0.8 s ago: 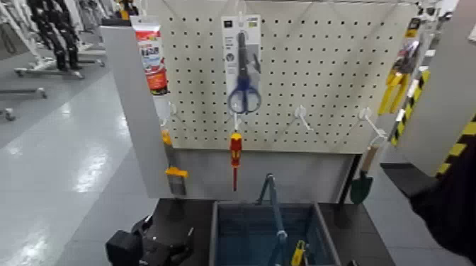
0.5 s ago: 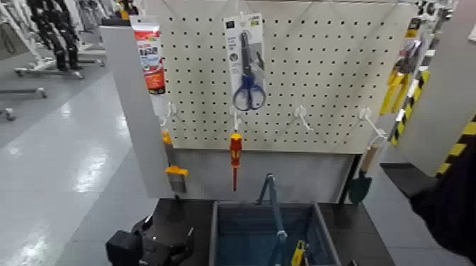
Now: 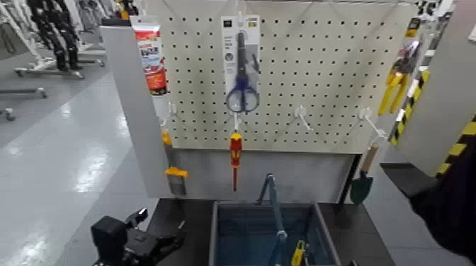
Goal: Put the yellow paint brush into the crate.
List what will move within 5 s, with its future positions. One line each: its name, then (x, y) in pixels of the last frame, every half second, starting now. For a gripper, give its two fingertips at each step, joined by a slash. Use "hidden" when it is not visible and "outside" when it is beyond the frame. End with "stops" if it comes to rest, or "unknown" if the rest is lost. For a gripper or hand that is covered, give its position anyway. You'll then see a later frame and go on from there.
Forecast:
yellow paint brush: (173, 166) (173, 166) (173, 166) (173, 166) (173, 166) (174, 166) (174, 166) (175, 167) (175, 166) (177, 163) (182, 157)
robot's left gripper: (147, 214)/(185, 226) (134, 196)/(166, 210) (125, 177)/(153, 193) (132, 158)/(156, 175) (146, 151)/(166, 168) (158, 148)/(177, 166) (170, 149)/(181, 159) (179, 152)/(181, 153) (177, 153)/(179, 154) (179, 148)/(181, 149) (184, 140)/(186, 141)

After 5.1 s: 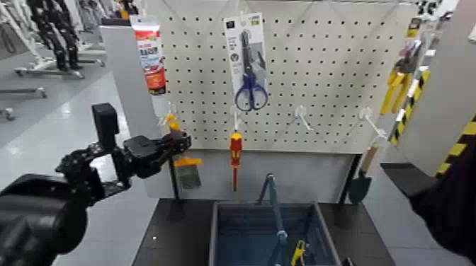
yellow paint brush: (184, 155) (210, 166) (230, 190) (242, 210) (245, 223) (248, 236) (239, 232) (234, 231) stops
robot's left gripper: (186, 139)/(188, 140) (209, 148)/(211, 149) (226, 166)/(228, 167) (244, 195)/(245, 196) (252, 211)/(254, 211) (248, 211)/(258, 214) (230, 200)/(253, 207) (212, 181)/(241, 192) (192, 179)/(226, 193) (165, 198)/(204, 209) (147, 217)/(190, 225)

